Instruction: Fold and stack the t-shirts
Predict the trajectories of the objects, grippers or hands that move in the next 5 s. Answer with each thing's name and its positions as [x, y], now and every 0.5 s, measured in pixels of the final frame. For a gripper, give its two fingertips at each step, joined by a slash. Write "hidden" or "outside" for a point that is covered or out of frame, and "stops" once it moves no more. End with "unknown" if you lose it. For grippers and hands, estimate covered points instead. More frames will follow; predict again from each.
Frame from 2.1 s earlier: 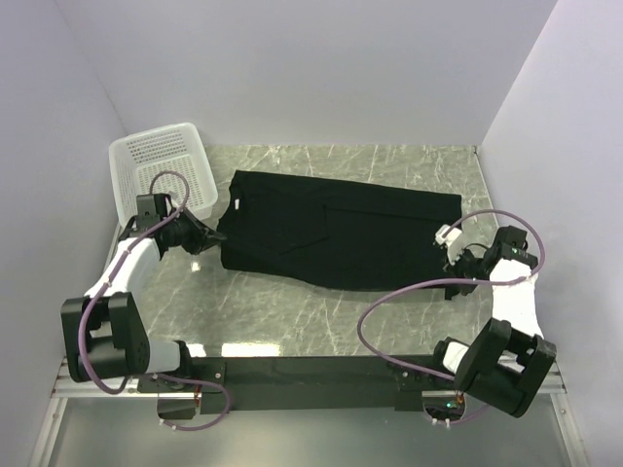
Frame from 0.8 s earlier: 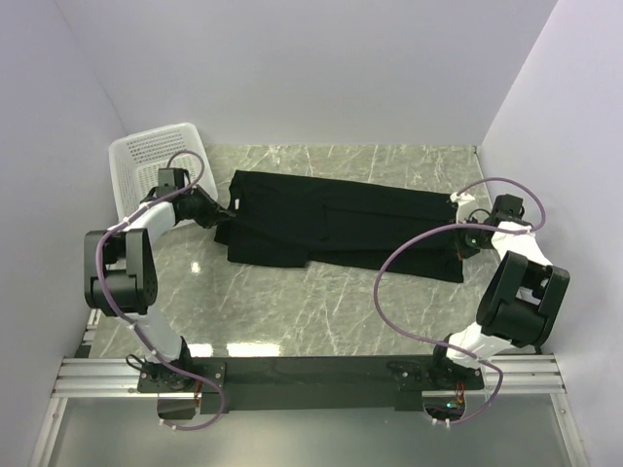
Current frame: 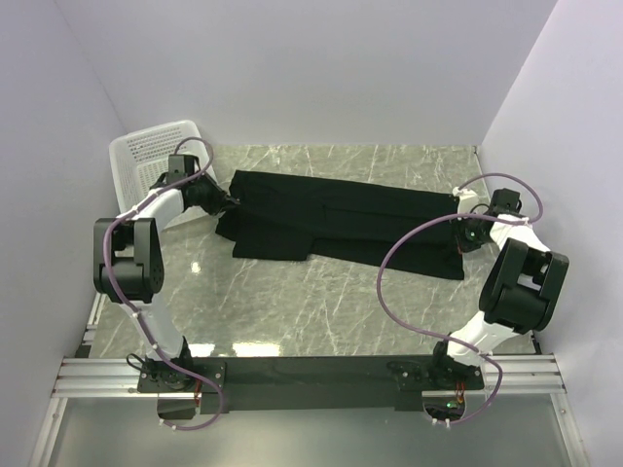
robot's left gripper: [237, 204]/[237, 204] [237, 201]/[237, 201] [240, 201]/[240, 201] [240, 200]/[240, 200] [238, 199]/[244, 193] [236, 184]/[246, 176] [217, 201]/[230, 195] [210, 217]/[222, 209] [208, 217]/[220, 209] [208, 220]/[220, 212] [208, 223]/[221, 215]
robot's right gripper: [449, 247]/[449, 247] [449, 246]/[449, 246] [449, 246]/[449, 246] [449, 247]/[449, 247] [446, 243]/[453, 241] [447, 232]/[453, 230] [440, 263]/[449, 259] [438, 253]/[448, 249] [450, 243]/[450, 243] [453, 241]/[466, 238] [460, 237]/[464, 236]

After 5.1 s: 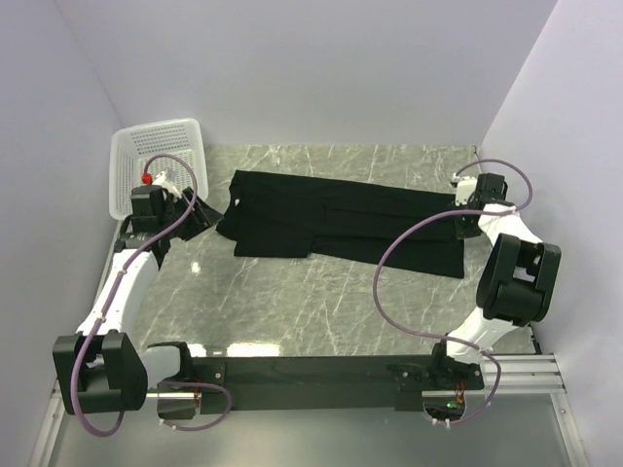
robot's left gripper: [208, 224]/[221, 216] [213, 238]/[226, 229] [226, 269]/[240, 259] [233, 254]/[240, 250] [239, 241]/[239, 241] [250, 192]/[250, 192] [263, 169]/[263, 169] [267, 162]/[267, 162] [258, 145]/[265, 134] [182, 155]/[208, 142] [163, 216]/[190, 199]
robot's right gripper: [458, 236]/[458, 236] [453, 234]/[457, 234] [414, 238]/[420, 234] [409, 239]/[415, 235] [409, 240]/[415, 236] [409, 241]/[415, 237] [408, 244]/[414, 240] [408, 244]/[414, 240] [405, 245]/[411, 241] [343, 225]/[346, 208] [299, 229]/[300, 212]

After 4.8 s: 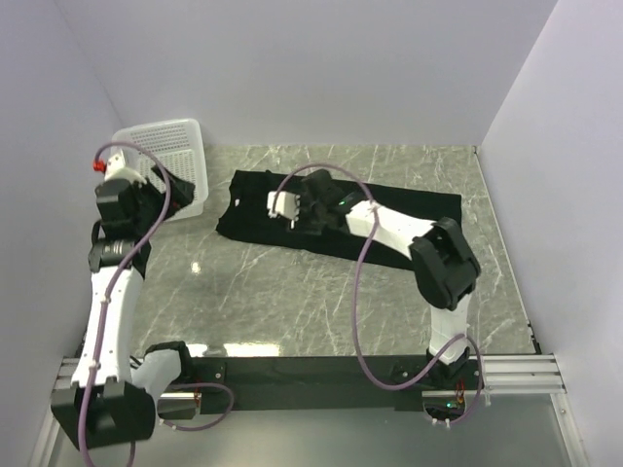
robot's left gripper: [164, 200]/[191, 184] [163, 221]/[190, 204] [165, 225]/[191, 207] [169, 225]/[194, 207] [190, 225]/[212, 211] [217, 226]/[243, 225] [225, 206]/[244, 208] [231, 214]/[244, 216] [225, 212]/[238, 214] [227, 217]/[235, 218] [231, 218]/[231, 218]
robot's right gripper: [304, 225]/[306, 208] [297, 216]/[300, 199] [302, 191]/[309, 177] [327, 181]/[338, 171] [340, 187]/[355, 175] [390, 226]/[403, 212] [416, 242]/[432, 232] [423, 243]/[439, 234] [424, 245]/[441, 237] [427, 246]/[444, 238] [446, 250]/[464, 247]

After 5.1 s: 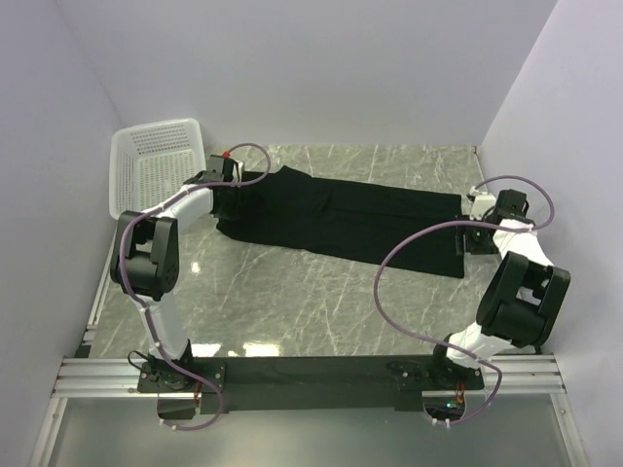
black t-shirt: [344, 221] [344, 221] [344, 221] [344, 221] [346, 223] [349, 228] [349, 233] stops
robot's left gripper: [230, 217]/[231, 217] [232, 218]/[232, 218] [233, 218]/[233, 218] [230, 220]/[231, 220] [226, 224]/[226, 224] [225, 238]/[225, 238] [227, 256]/[228, 256] [228, 256]/[228, 256] [227, 253]/[228, 253] [227, 253]/[228, 253] [219, 246]/[220, 246]
robot's right gripper: [453, 252]/[472, 251] [458, 245]/[473, 248] [457, 247]/[463, 249] [459, 249]/[459, 249] [462, 248]/[462, 248] [466, 250]/[466, 250] [469, 250]/[469, 250] [462, 252]/[476, 252] [458, 268]/[470, 269] [465, 270]/[472, 270] [474, 271]/[474, 271]

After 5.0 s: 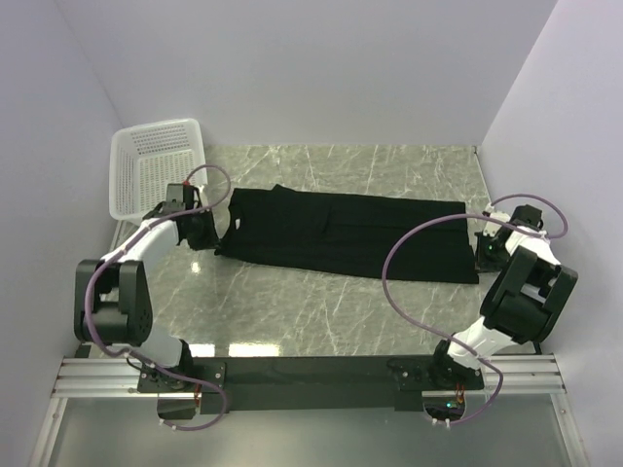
black t-shirt: [350, 235] [349, 241] [349, 245] [349, 245] [349, 245] [349, 246] [349, 249] [351, 255] stops
robot's left gripper: [219, 246]/[220, 246] [216, 250]/[217, 250] [219, 266]/[219, 265] [212, 261]/[228, 254] [227, 258]/[230, 257] [229, 260]/[229, 260] [227, 261]/[227, 261] [226, 273]/[226, 273] [228, 297]/[228, 297] [212, 285]/[228, 278] [210, 251]/[229, 243]
robot's right gripper: [474, 271]/[474, 271] [472, 285]/[472, 285] [473, 284]/[473, 284] [472, 277]/[480, 277] [469, 278]/[477, 278] [470, 278]/[470, 278] [478, 275]/[478, 275] [478, 288]/[478, 288] [478, 287]/[478, 287] [480, 287]/[480, 287] [484, 275]/[498, 274]

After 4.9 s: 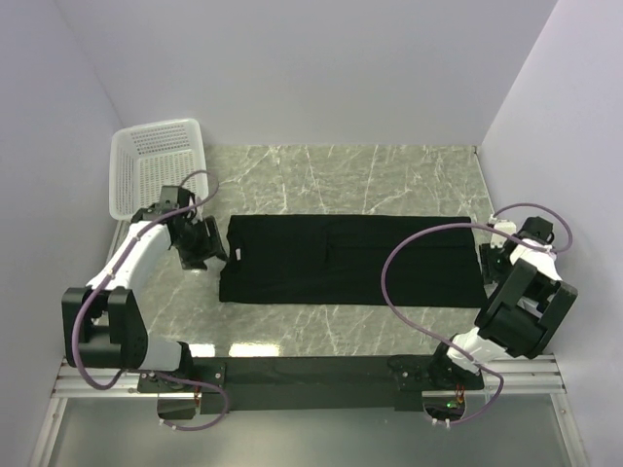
black t-shirt: [351, 260] [351, 260] [351, 260] [351, 259] [351, 259] [351, 257] [351, 255] [351, 247] [351, 236] stops
robot's left gripper: [207, 268]/[227, 260] [228, 224]/[242, 218] [232, 221]/[240, 218] [238, 217]/[238, 217] [238, 215]/[238, 215] [241, 207]/[241, 207] [242, 202]/[242, 202] [242, 195]/[242, 195] [252, 167]/[252, 167] [252, 154]/[267, 146] [225, 150]/[245, 143]
robot's right gripper: [483, 282]/[496, 281] [464, 245]/[475, 244] [448, 228]/[458, 227] [448, 229]/[458, 229] [454, 218]/[465, 219] [457, 222]/[469, 223] [461, 219]/[464, 219] [465, 216]/[465, 216] [467, 214]/[467, 214] [466, 205]/[481, 207] [434, 211]/[447, 203]

